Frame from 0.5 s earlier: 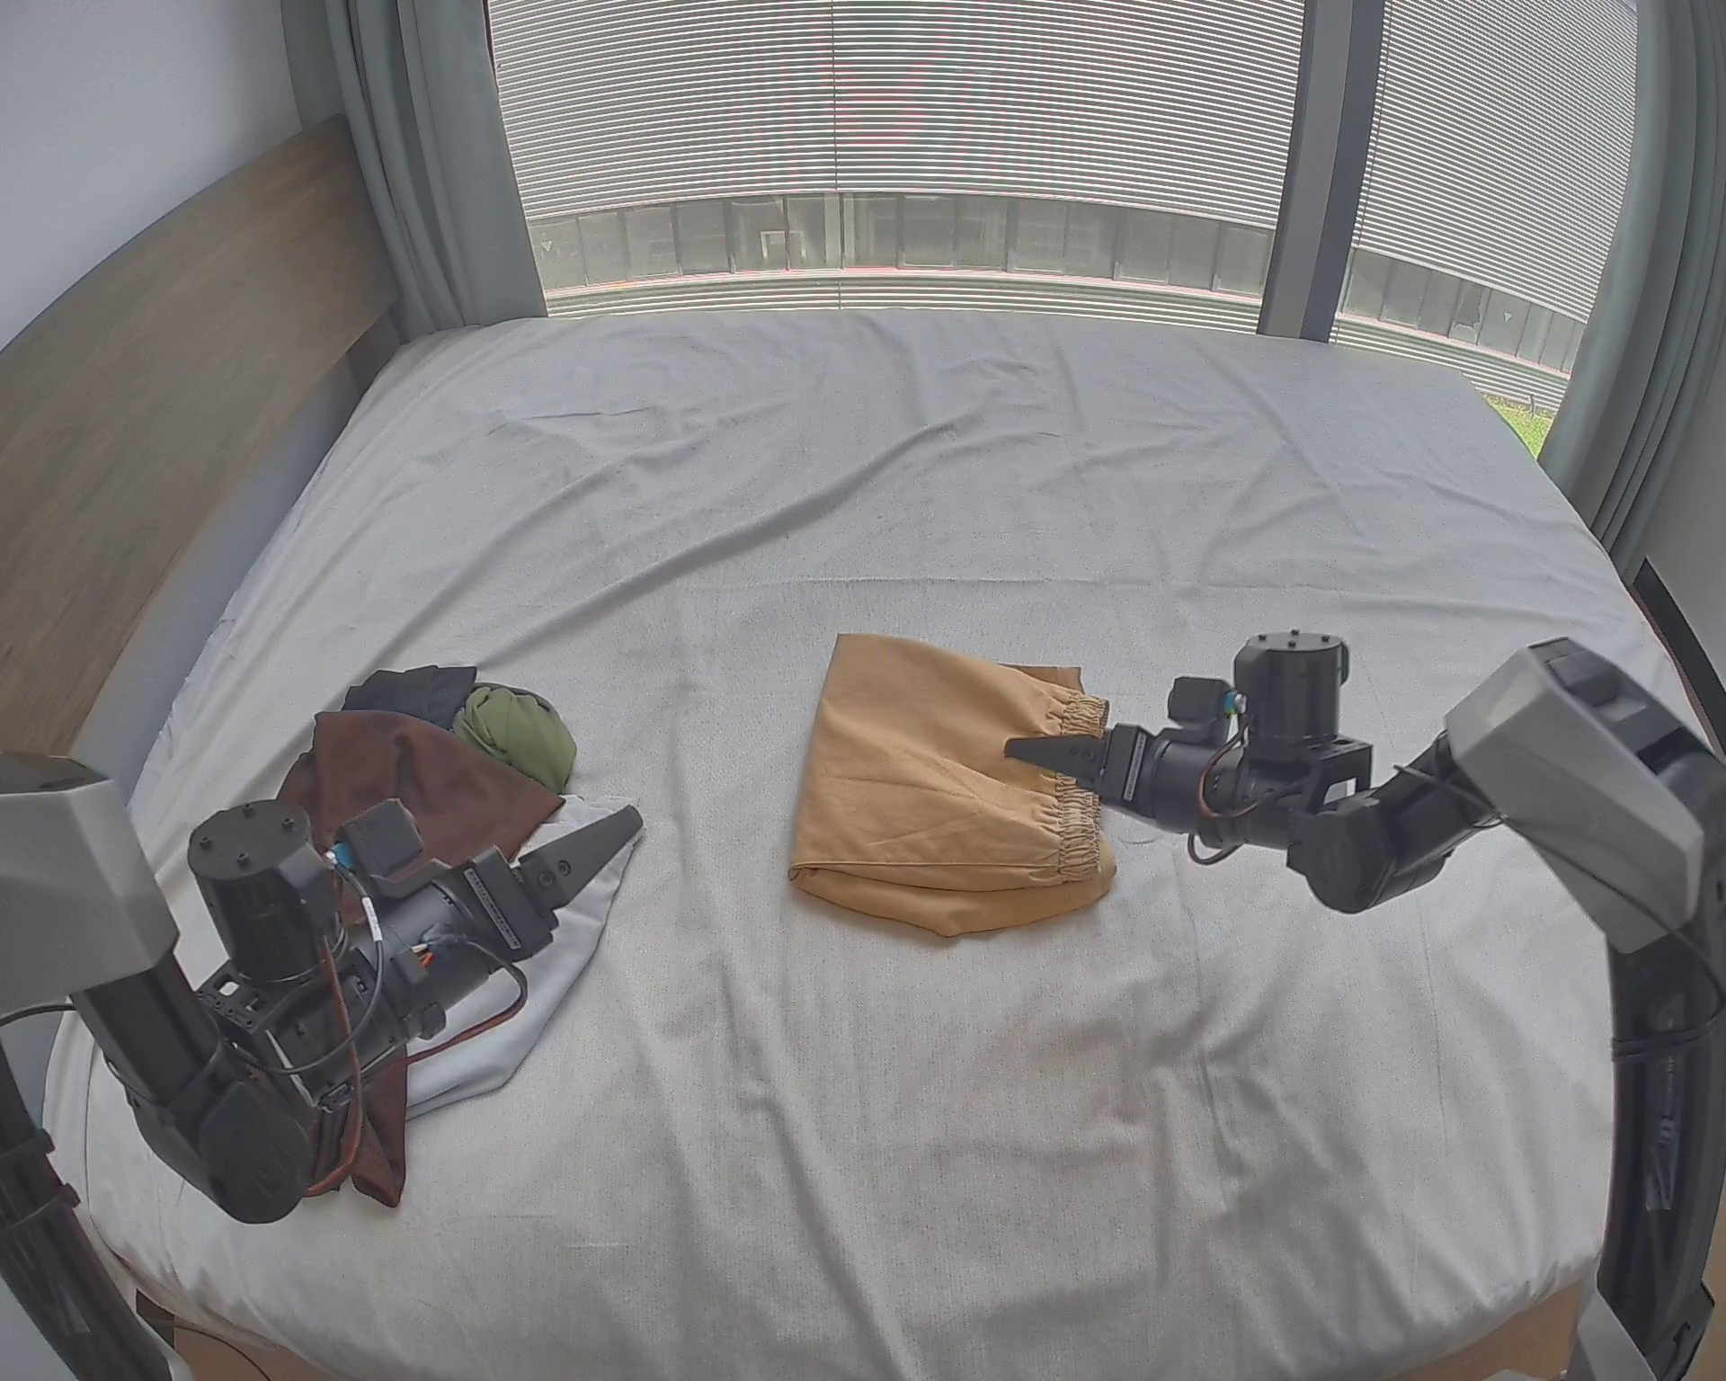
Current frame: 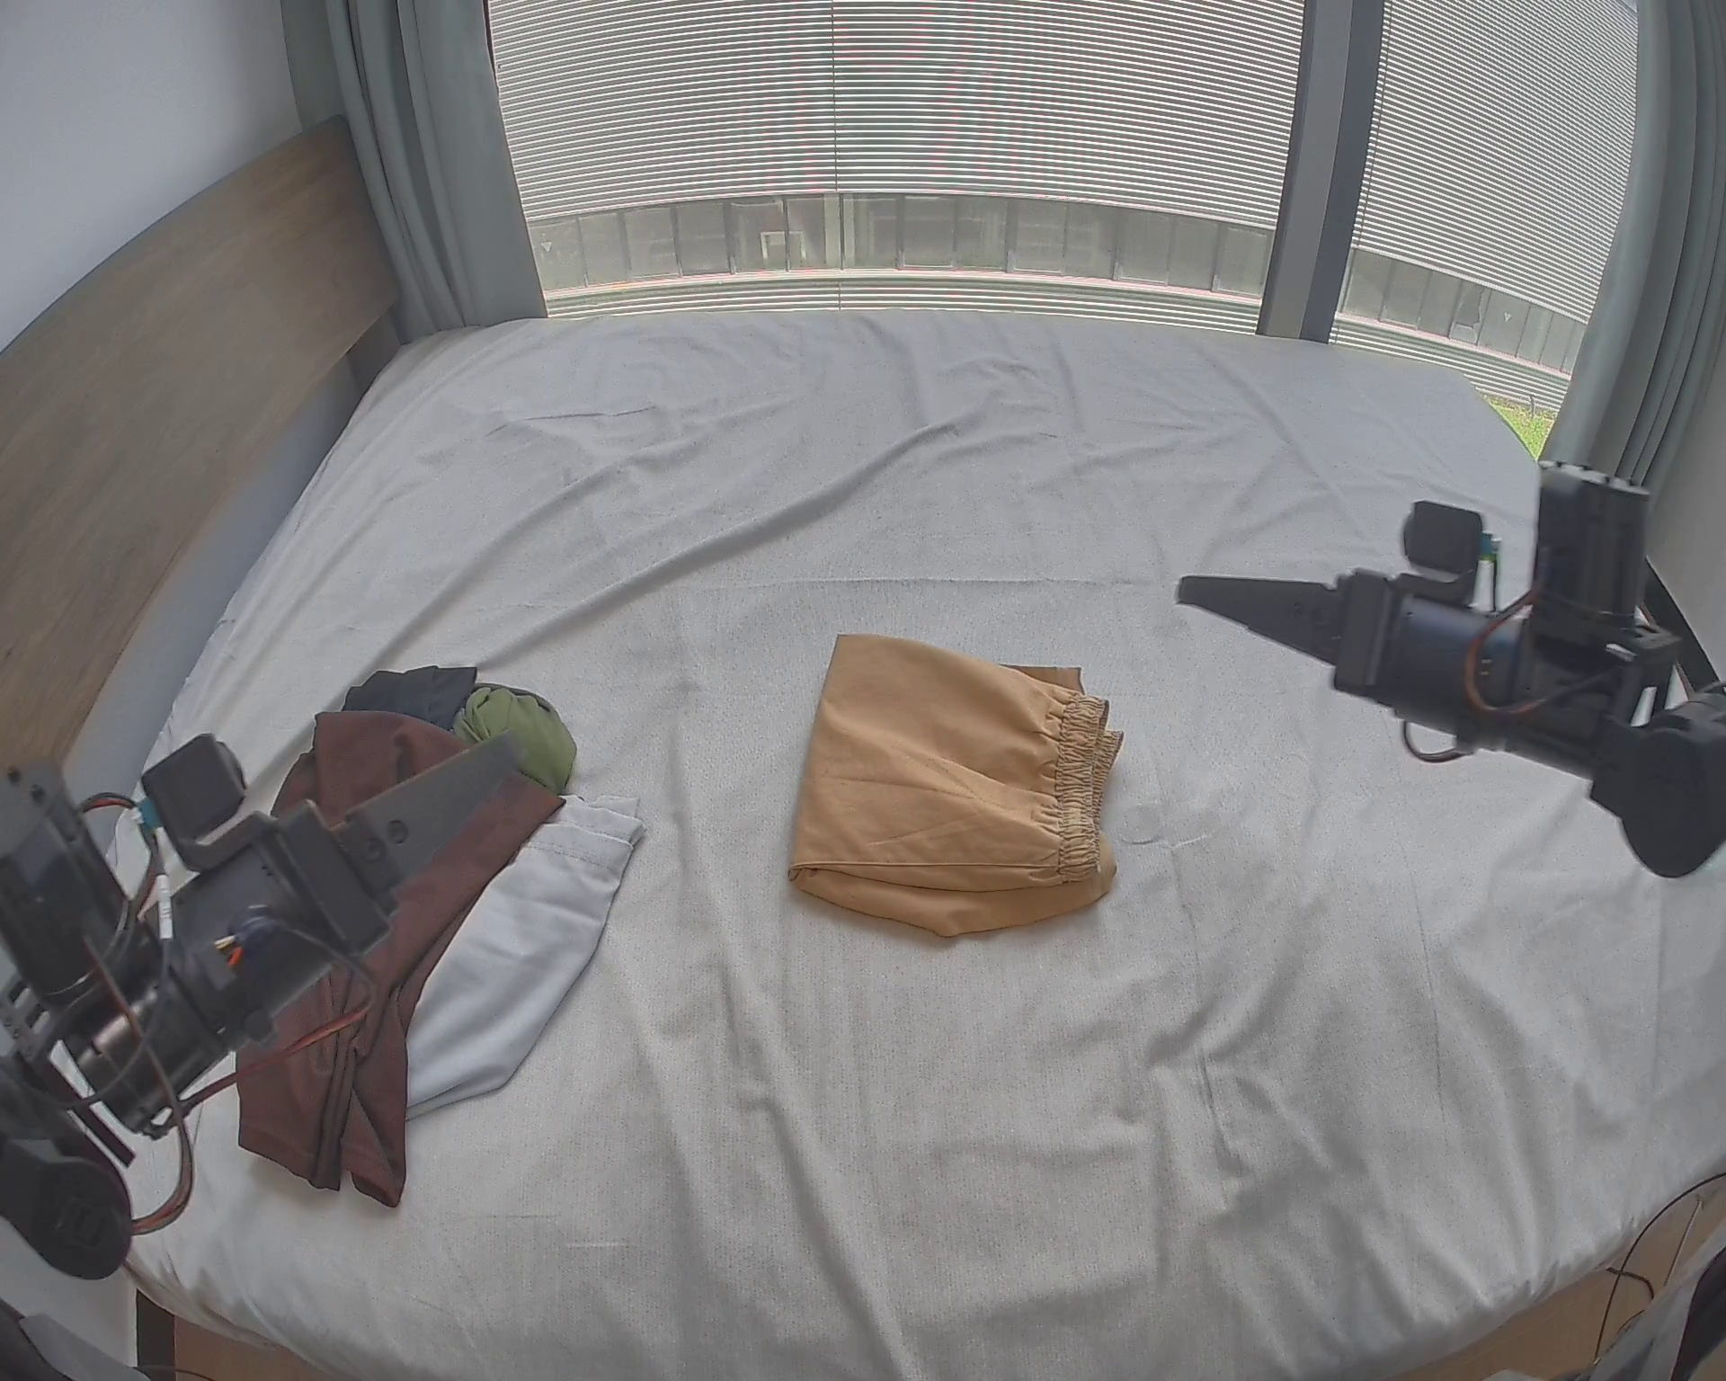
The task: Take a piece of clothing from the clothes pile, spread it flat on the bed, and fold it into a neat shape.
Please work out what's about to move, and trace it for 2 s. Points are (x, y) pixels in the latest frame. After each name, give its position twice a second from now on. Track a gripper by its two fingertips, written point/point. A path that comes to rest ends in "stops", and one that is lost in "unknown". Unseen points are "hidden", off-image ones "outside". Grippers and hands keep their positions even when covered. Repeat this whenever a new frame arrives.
robot's left gripper: (442, 782)/(515, 743) (204, 875)/(235, 896) (106, 1118)/(206, 1192) (73, 1151)/(195, 1221) (72, 1153)/(194, 1221)
robot's right gripper: (1179, 582)/(1248, 614) (1590, 700)/(1595, 682) (1647, 1096)/outside (1626, 1155)/(1721, 1076) (1629, 1151)/(1719, 1088)

